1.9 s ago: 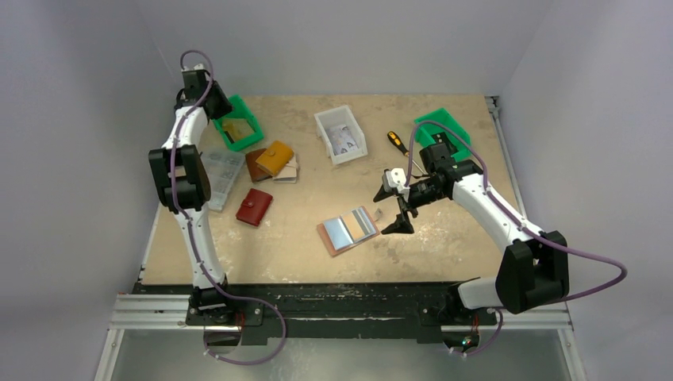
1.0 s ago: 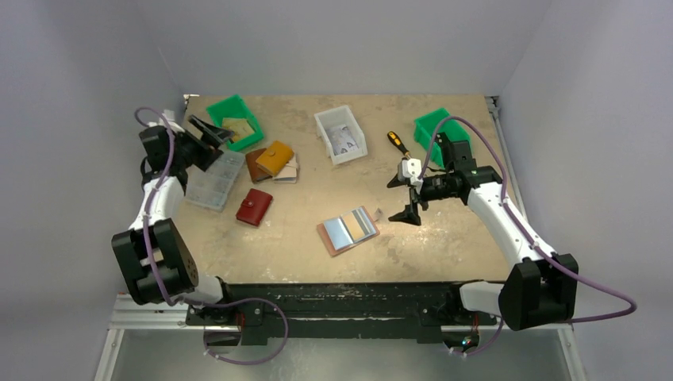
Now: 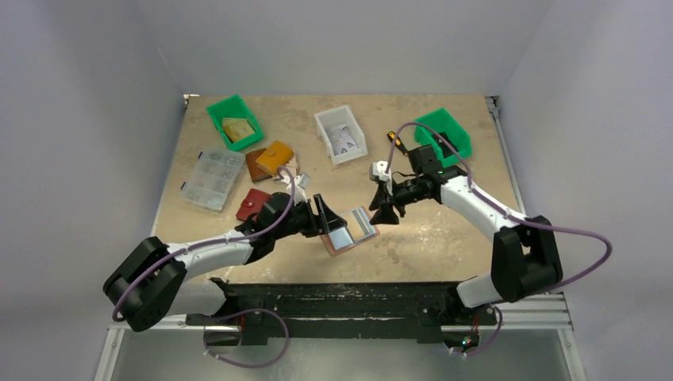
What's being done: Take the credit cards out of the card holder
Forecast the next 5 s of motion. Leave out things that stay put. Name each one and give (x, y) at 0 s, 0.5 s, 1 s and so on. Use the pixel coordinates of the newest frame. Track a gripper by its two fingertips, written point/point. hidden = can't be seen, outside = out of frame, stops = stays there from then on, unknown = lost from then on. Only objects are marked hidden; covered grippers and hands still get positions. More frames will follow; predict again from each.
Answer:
robot's left gripper: (332, 224)/(345, 222) (337, 224)/(345, 220) (341, 229)/(348, 225) stops
robot's right gripper: (370, 222)/(370, 209) (362, 214)/(362, 214) (361, 216)/(361, 215) (362, 215)/(362, 215) (362, 216)/(363, 215) (359, 217)/(360, 216) (355, 217)/(356, 217) (350, 230)/(351, 226) (358, 217)/(362, 212) (358, 221)/(362, 218) (356, 221)/(358, 217)

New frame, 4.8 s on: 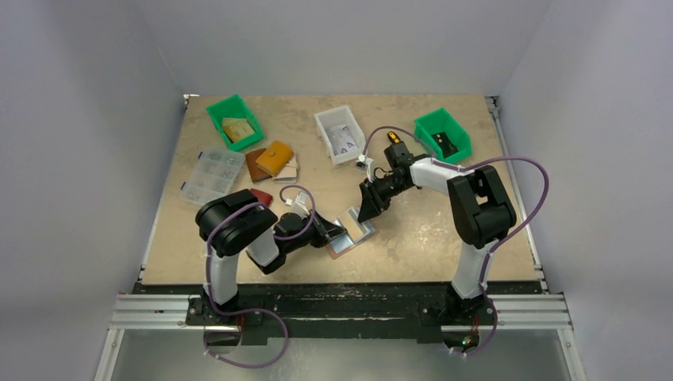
gold credit card: (352, 227) (351, 227) (350, 226) hidden hidden (333, 241) (333, 242) (329, 243) (330, 240) (332, 235) (336, 231)
robot's left gripper: (345, 230)/(346, 230) (345, 230)/(345, 230) (339, 233)/(341, 231) (337, 233)/(342, 228) (332, 235)/(337, 229) (331, 238)/(337, 229) (331, 238)/(336, 228) (326, 239)/(330, 232) (324, 238)/(326, 235) (333, 228)/(333, 227) (334, 230)/(341, 226)

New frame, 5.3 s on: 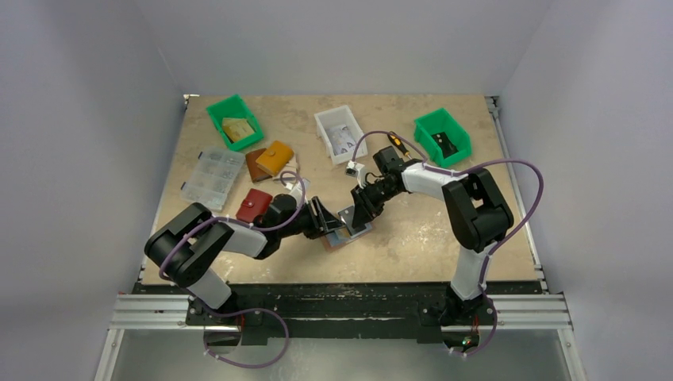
pink card holder: (344, 226) (344, 227) (343, 225) (344, 218) (340, 213) (338, 213) (335, 222) (332, 233) stops
gold credit card: (339, 228) (339, 228) (339, 225) (344, 215) (347, 210) (347, 211) (349, 213) (355, 209) stops
robot's left gripper: (337, 227)/(344, 224) (336, 228)/(343, 225) (334, 228)/(335, 228) (341, 216)/(341, 216) (342, 215)/(343, 215) (342, 213)/(343, 213) (327, 227)/(328, 226) (312, 216)/(319, 213) (297, 202)/(318, 199) (320, 196)/(334, 195) (337, 203)/(351, 206)
robot's right gripper: (353, 226)/(355, 223) (353, 226)/(355, 223) (353, 226)/(355, 224) (350, 225)/(351, 222) (353, 217)/(355, 211) (352, 214)/(352, 214) (357, 219)/(357, 219) (363, 213)/(363, 213) stops

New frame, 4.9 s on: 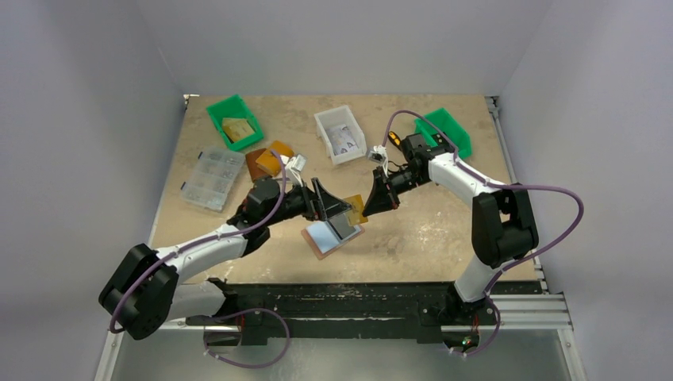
gold credit card: (354, 209) (354, 210) (354, 211) (355, 212) (355, 214) (353, 213) (325, 188) (286, 150) (244, 128) (237, 128) (237, 128)
robot's left gripper: (336, 203)/(350, 205) (338, 205)/(351, 208) (339, 205)/(351, 210) (343, 205)/(354, 211) (348, 209)/(356, 212) (350, 215)/(351, 215) (321, 193)/(321, 193) (277, 138)/(278, 138) (238, 121)/(239, 120) (227, 111)/(232, 108) (186, 108)/(206, 90)
robot's right gripper: (363, 213)/(363, 213) (362, 213)/(362, 213) (363, 214)/(363, 213) (363, 214)/(363, 214) (363, 214)/(363, 214) (364, 217)/(363, 211) (365, 212)/(366, 202) (366, 212)/(367, 201) (367, 208)/(369, 196) stops

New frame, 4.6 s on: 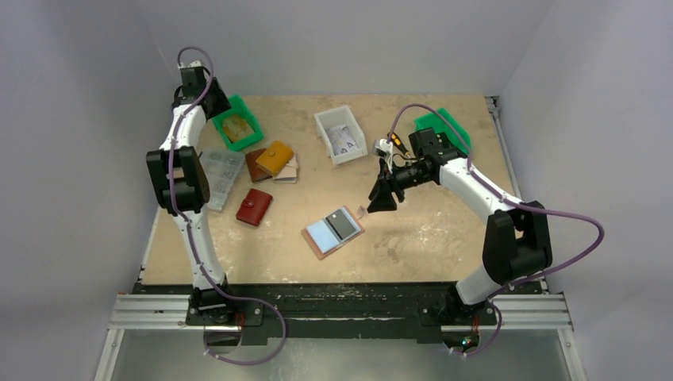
robot's left gripper: (219, 111)/(229, 106) (181, 126)/(195, 104) (228, 151)/(247, 139) (250, 165)/(267, 161) (267, 169)/(284, 173) (273, 173)/(290, 176) (279, 176)/(293, 177) (279, 174)/(293, 176) stops
robot's right gripper: (368, 209)/(369, 198) (371, 209)/(372, 195) (380, 214)/(383, 191) (387, 212)/(395, 181) (383, 210)/(391, 183) (384, 209)/(393, 181) (385, 207)/(395, 179) (385, 210)/(395, 182) (392, 207)/(403, 180) (401, 206)/(414, 181) (403, 205)/(417, 180)

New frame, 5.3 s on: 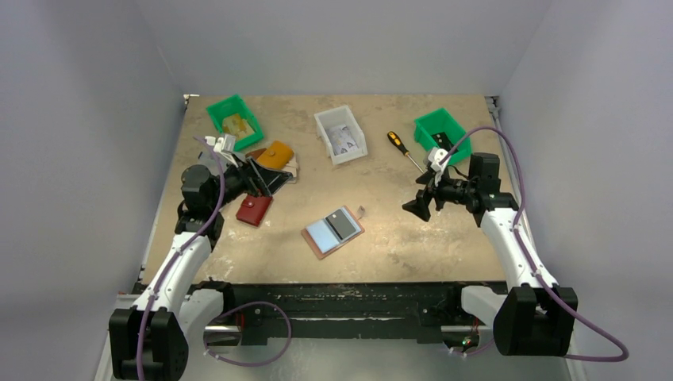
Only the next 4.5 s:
robot's left gripper: (275, 170)/(291, 174) (276, 170)/(291, 173) (293, 177)/(309, 176) (320, 196)/(337, 194) (316, 222)/(325, 219) (325, 222)/(332, 219) (327, 226)/(334, 223) (326, 229)/(334, 226) stops
robot's right gripper: (403, 205)/(416, 181) (401, 206)/(414, 181) (381, 197)/(391, 174) (355, 210)/(363, 198) (347, 218)/(350, 215) (346, 220)/(350, 218) (347, 220)/(351, 218) (347, 221)/(351, 219) (347, 223)/(348, 222) (344, 226)/(345, 225)

